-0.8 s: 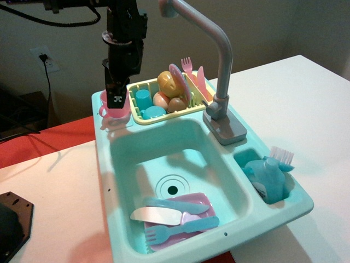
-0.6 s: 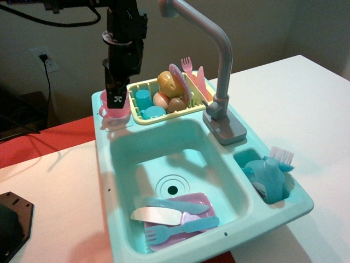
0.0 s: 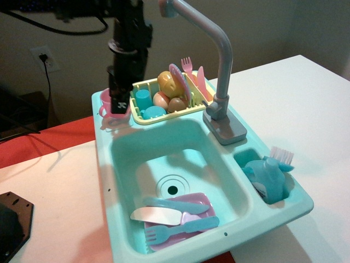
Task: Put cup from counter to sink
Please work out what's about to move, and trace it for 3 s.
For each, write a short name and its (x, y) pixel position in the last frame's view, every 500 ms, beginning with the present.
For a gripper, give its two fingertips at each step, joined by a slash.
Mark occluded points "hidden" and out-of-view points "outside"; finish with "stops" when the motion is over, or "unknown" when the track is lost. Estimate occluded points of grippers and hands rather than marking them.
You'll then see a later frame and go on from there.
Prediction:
pink cup: (115, 104) (125, 101) (131, 103) (137, 105) (144, 106) (165, 142) (165, 155)
black robot gripper: (117, 113)/(120, 99) (130, 119)/(132, 101) (136, 120)/(139, 102) (141, 122)/(145, 103) (147, 124)/(152, 105) (166, 160)/(171, 142) (166, 173)/(171, 154)

